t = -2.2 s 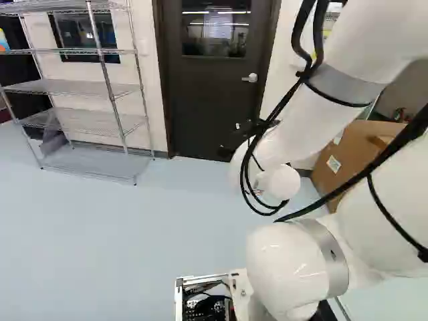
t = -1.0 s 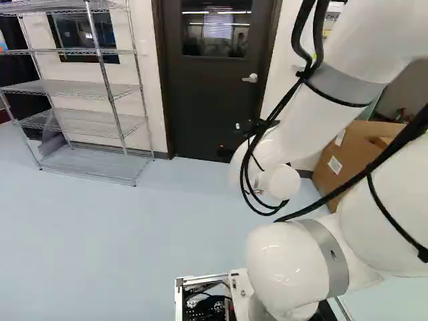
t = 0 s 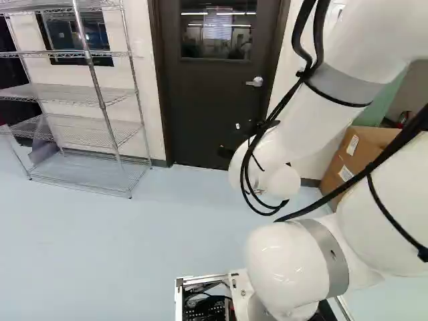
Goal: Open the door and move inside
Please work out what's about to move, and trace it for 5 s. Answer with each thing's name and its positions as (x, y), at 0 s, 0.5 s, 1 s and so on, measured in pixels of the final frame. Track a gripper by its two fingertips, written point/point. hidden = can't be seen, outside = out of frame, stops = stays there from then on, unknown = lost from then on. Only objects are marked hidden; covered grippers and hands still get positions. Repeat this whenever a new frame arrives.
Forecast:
dark door with window and silver handle: (217, 83) (213, 85) (210, 88) (202, 91) (184, 96) (167, 101) (158, 107) (155, 112) stops

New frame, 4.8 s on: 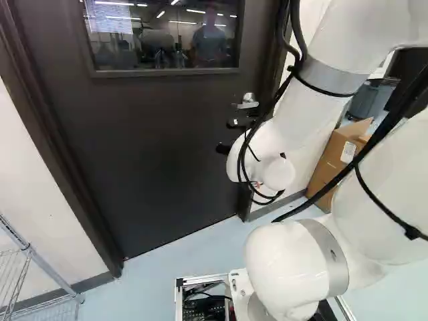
robot's right gripper: (221, 142)/(249, 141) (220, 133)/(248, 132) (220, 123)/(248, 123) (220, 114)/(248, 114) (220, 106)/(248, 105) (220, 98)/(249, 96) (221, 94)/(249, 89) (219, 95)/(246, 88) (218, 101)/(244, 94) (217, 108)/(243, 102) (217, 115)/(242, 109)

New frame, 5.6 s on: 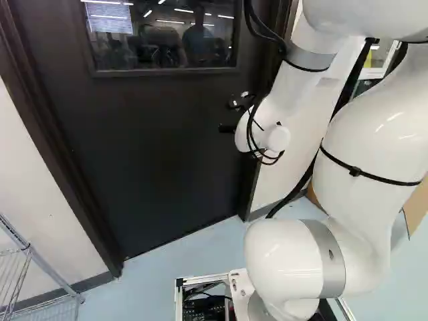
dark door with window and silver handle: (152, 114) (151, 114) (151, 114) (150, 114) (148, 113) (145, 112) (143, 111) (141, 111) stops
robot's right gripper: (221, 124)/(245, 118) (221, 128)/(244, 123) (220, 125)/(243, 120) (218, 122)/(241, 118) (216, 120)/(237, 115) (213, 116)/(233, 111) (210, 114)/(230, 109) (208, 112)/(227, 107) (205, 114)/(225, 109) (203, 118)/(224, 113) (202, 122)/(224, 117)

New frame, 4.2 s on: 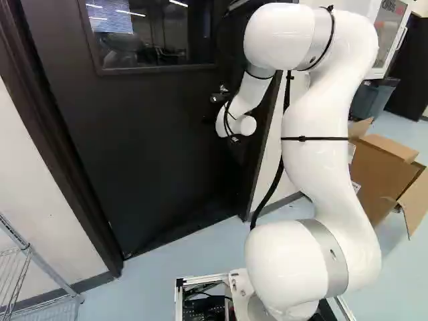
dark door with window and silver handle: (139, 110) (139, 110) (139, 110) (139, 110) (139, 110) (139, 110) (139, 111) (140, 111) (139, 114) (127, 120) (115, 130)
robot's right gripper: (204, 116)/(224, 110) (203, 119)/(224, 114) (202, 124)/(225, 119) (202, 128)/(225, 124) (208, 132)/(233, 130) (215, 137)/(242, 136) (218, 139)/(245, 139) stops

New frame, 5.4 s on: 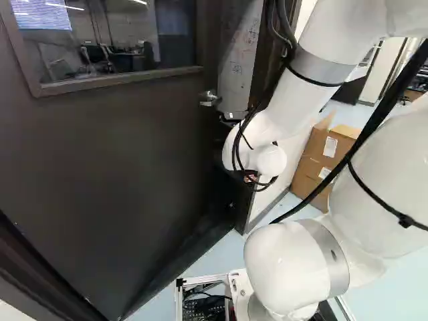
dark door with window and silver handle: (110, 139) (112, 140) (114, 141) (116, 142) (116, 142) (116, 142) (115, 142) (110, 142) (105, 143) (99, 143) (94, 143)
robot's right gripper: (218, 139)/(245, 139) (218, 139)/(245, 139) (218, 139)/(245, 139) (218, 139)/(245, 138) (215, 137)/(242, 136) (211, 135)/(238, 134) (206, 133)/(232, 133) (199, 131)/(225, 132) (190, 130)/(216, 130) (178, 129)/(203, 127) (168, 127)/(193, 125)

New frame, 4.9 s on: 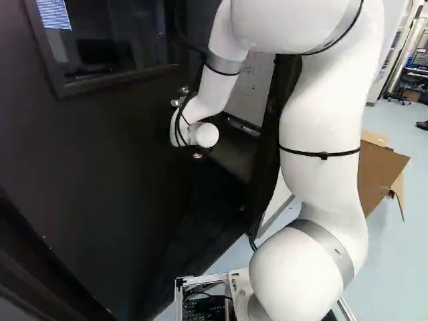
dark door with window and silver handle: (95, 143) (90, 143) (84, 144) (79, 144) (75, 145) (70, 146) (65, 147) (60, 148) (55, 148) (50, 150) (48, 150)
robot's right gripper: (170, 128)/(195, 126) (160, 127)/(185, 124) (150, 126)/(175, 123) (139, 127)/(165, 123) (128, 128)/(154, 123) (117, 129)/(143, 123) (105, 131)/(132, 124) (90, 135)/(119, 126) (77, 139)/(108, 129) (80, 138)/(110, 129) (88, 138)/(118, 130)

